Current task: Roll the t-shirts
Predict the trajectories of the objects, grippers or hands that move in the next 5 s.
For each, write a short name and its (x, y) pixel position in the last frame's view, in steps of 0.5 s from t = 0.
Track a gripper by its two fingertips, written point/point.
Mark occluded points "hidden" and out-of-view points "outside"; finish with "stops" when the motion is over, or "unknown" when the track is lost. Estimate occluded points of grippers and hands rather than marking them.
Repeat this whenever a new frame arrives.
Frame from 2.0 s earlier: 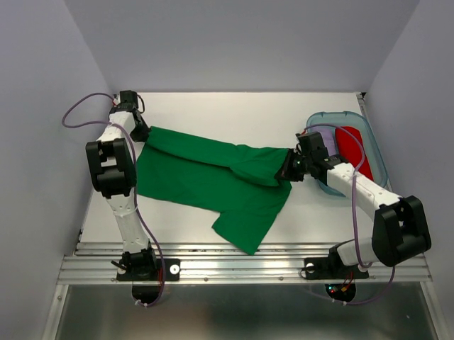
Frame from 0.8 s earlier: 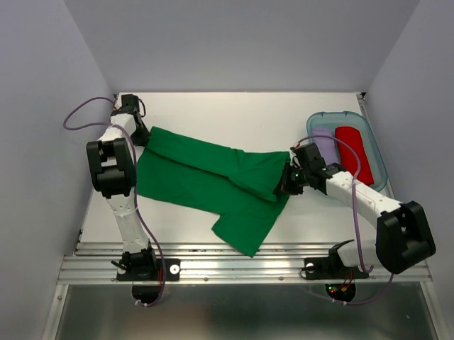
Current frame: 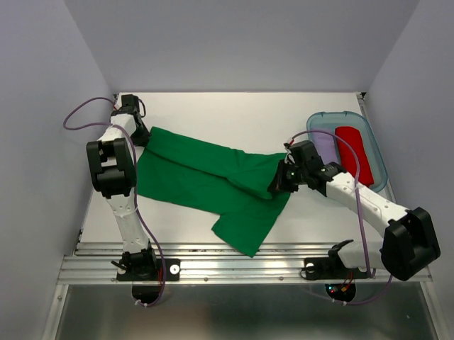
green t-shirt: (215, 183) (215, 183) (215, 184) (215, 184) (215, 184) (216, 185) (216, 185) (216, 183) (218, 175) (219, 171) (219, 171)
robot's left gripper: (145, 145)/(145, 145) (145, 145)/(145, 145) (145, 146)/(145, 146) (145, 146)/(145, 146) (146, 146)/(146, 146) (140, 148)/(153, 141) (160, 133)/(173, 127) (167, 136)/(178, 131) (159, 134)/(169, 128) (153, 128)/(164, 122) (152, 141)/(164, 135)
robot's right gripper: (267, 190)/(267, 190) (265, 199)/(265, 199) (263, 202)/(263, 202) (261, 204)/(261, 204) (266, 208)/(267, 208) (270, 199)/(279, 200) (276, 159)/(280, 161) (280, 160)/(283, 161) (278, 142)/(282, 143) (269, 137)/(276, 138) (239, 179)/(244, 177)

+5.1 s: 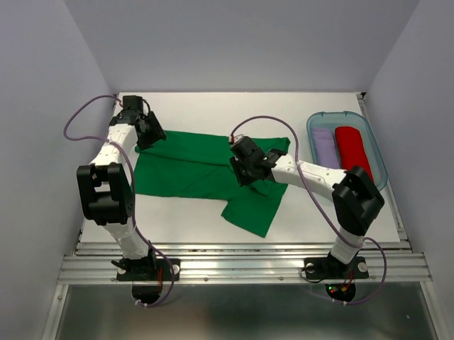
green t-shirt: (219, 171) (219, 171) (219, 171) (219, 171) (219, 171) (219, 172) (219, 172) (220, 172) (221, 165) (224, 153) (224, 154)
robot's left gripper: (153, 145)/(165, 138) (155, 144)/(167, 138) (155, 144)/(167, 138) (155, 144)/(167, 138) (155, 144)/(167, 138) (155, 145)/(167, 138) (161, 146)/(173, 141) (164, 152)/(176, 147) (167, 150)/(178, 145) (169, 140)/(180, 135) (143, 144)/(156, 136)
robot's right gripper: (240, 181)/(244, 178) (243, 185)/(248, 183) (246, 180)/(251, 178) (248, 176)/(254, 173) (251, 172)/(251, 172) (245, 174)/(245, 174) (239, 187)/(246, 183) (267, 170)/(270, 169) (273, 162)/(275, 162) (278, 151)/(281, 152) (273, 137)/(280, 139)

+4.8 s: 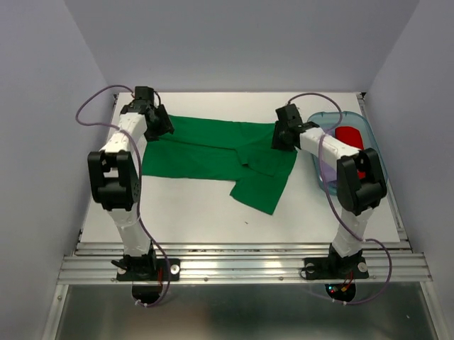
green t-shirt: (224, 154) (224, 154) (224, 154) (224, 154) (224, 154) (223, 150) (222, 146) (220, 143) stops
robot's left gripper: (159, 139)/(172, 133) (140, 173)/(150, 166) (141, 176)/(150, 169) (146, 170)/(146, 170) (147, 171)/(147, 171) (146, 161)/(146, 161) (144, 148)/(144, 148) (148, 149)/(148, 149) (148, 143)/(148, 143) (148, 143)/(151, 141) (148, 133)/(159, 126)
robot's right gripper: (275, 147)/(282, 148) (268, 161)/(276, 162) (274, 187)/(285, 189) (269, 207)/(278, 212) (269, 211)/(269, 211) (273, 179)/(273, 179) (278, 153)/(278, 153) (281, 136)/(281, 136) (281, 133)/(281, 133) (281, 133)/(281, 133) (276, 133)/(283, 136)

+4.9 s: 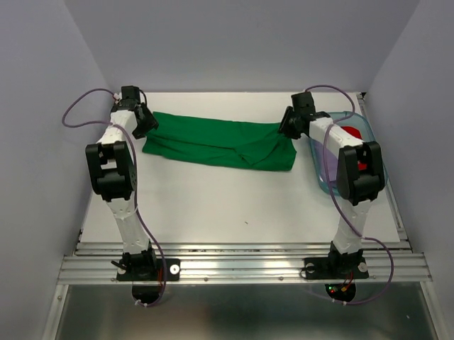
robot's left gripper: (145, 136)/(156, 129) (161, 142)/(173, 136) (163, 145)/(175, 140) (164, 145)/(176, 140) (164, 145)/(176, 140) (163, 145)/(175, 140) (163, 146)/(175, 141) (160, 146)/(171, 141) (156, 143)/(163, 140) (160, 142)/(160, 142) (155, 142)/(155, 142)
robot's right gripper: (278, 132)/(285, 135) (266, 154)/(273, 157) (263, 154)/(270, 157) (265, 152)/(265, 152) (262, 139)/(262, 139) (259, 134)/(259, 134) (254, 136)/(261, 141) (253, 148)/(260, 153) (252, 150)/(256, 153) (250, 141)/(250, 141) (248, 131)/(248, 131)

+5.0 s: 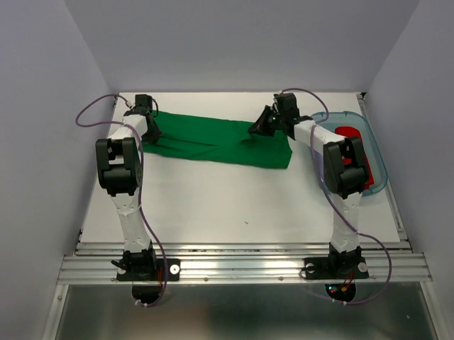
green t-shirt: (217, 139) (216, 137) (215, 137) (214, 137) (215, 138) (216, 140) (214, 150) (211, 160) (211, 160) (211, 158) (222, 152)
robot's left gripper: (155, 142)/(155, 142) (155, 140)/(155, 140) (153, 140)/(154, 140) (149, 129)/(152, 127) (157, 121)/(161, 119) (164, 133)/(167, 132) (177, 179)/(180, 178) (190, 170)/(195, 169) (183, 170)/(188, 169) (182, 170)/(186, 169) (185, 170)/(189, 169)
robot's right gripper: (248, 131)/(248, 131) (245, 127)/(245, 127) (236, 124)/(244, 129) (248, 119)/(255, 122) (267, 136)/(267, 136) (271, 151)/(271, 151) (267, 129)/(267, 129) (252, 130)/(256, 130) (225, 160)/(228, 160) (221, 168)/(225, 168) (244, 150)/(247, 150)

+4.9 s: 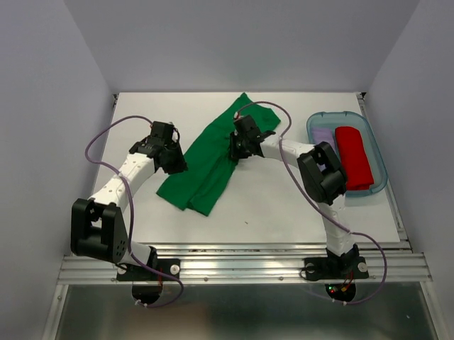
green t-shirt: (219, 152) (231, 149) (243, 147) (246, 158) (249, 172) (249, 172) (249, 172) (249, 172) (249, 172) (249, 171) (249, 168)
robot's left gripper: (184, 170)/(188, 168) (188, 170)/(192, 169) (212, 179)/(215, 179) (220, 198)/(223, 198) (222, 205)/(226, 205) (213, 213)/(219, 212) (209, 229)/(217, 226) (212, 233)/(217, 231) (217, 230)/(217, 230) (220, 228)/(220, 228) (224, 211)/(224, 211)
robot's right gripper: (232, 157)/(235, 157) (256, 144)/(259, 144) (255, 154)/(258, 155) (256, 190)/(259, 190) (269, 208)/(273, 209) (270, 208)/(274, 209) (270, 230)/(277, 232) (270, 235)/(275, 237) (273, 235)/(273, 235) (274, 231)/(274, 231) (273, 221)/(273, 221)

